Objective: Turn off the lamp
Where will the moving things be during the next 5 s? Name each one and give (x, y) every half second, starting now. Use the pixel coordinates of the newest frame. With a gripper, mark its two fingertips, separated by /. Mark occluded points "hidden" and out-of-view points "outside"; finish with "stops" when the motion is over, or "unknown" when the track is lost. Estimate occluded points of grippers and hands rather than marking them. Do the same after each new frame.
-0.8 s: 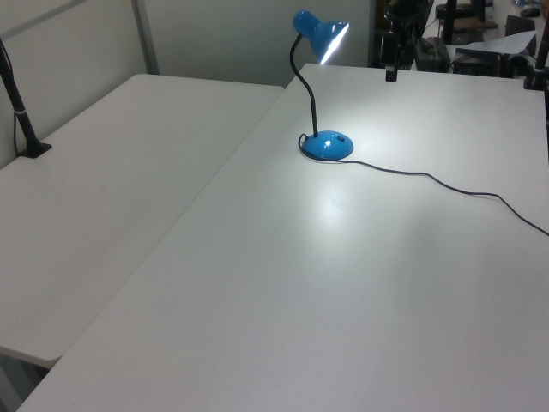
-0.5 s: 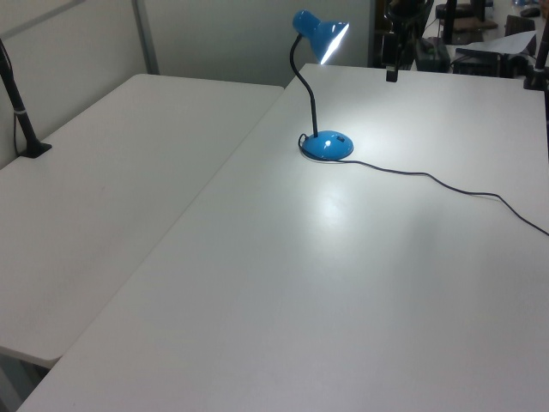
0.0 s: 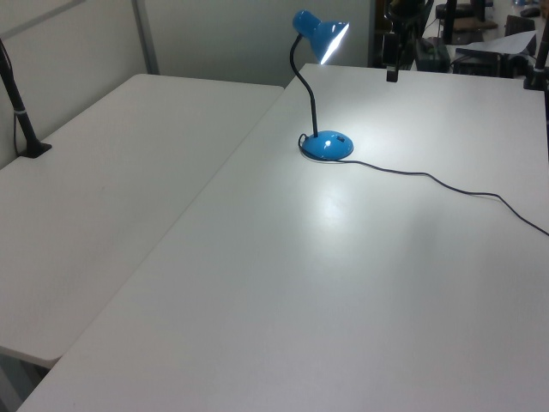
gripper: (407, 65)/(393, 81) (400, 78)/(399, 80) (395, 74)/(395, 74) (379, 84)/(378, 84) (368, 110)/(368, 111) (354, 125)/(354, 125) (346, 132)/(346, 132) (345, 135)/(345, 135) (345, 138)/(345, 138) (345, 139)/(345, 139) (348, 149)/(348, 149)

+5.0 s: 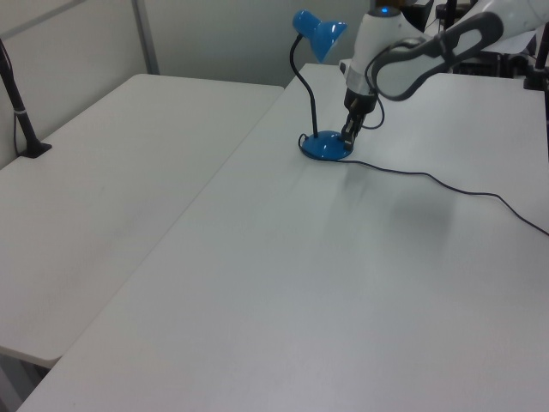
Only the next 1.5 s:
gripper: (348, 149)/(348, 149) (373, 126)/(373, 126) (396, 86)/(396, 89) (407, 65)/(399, 80)

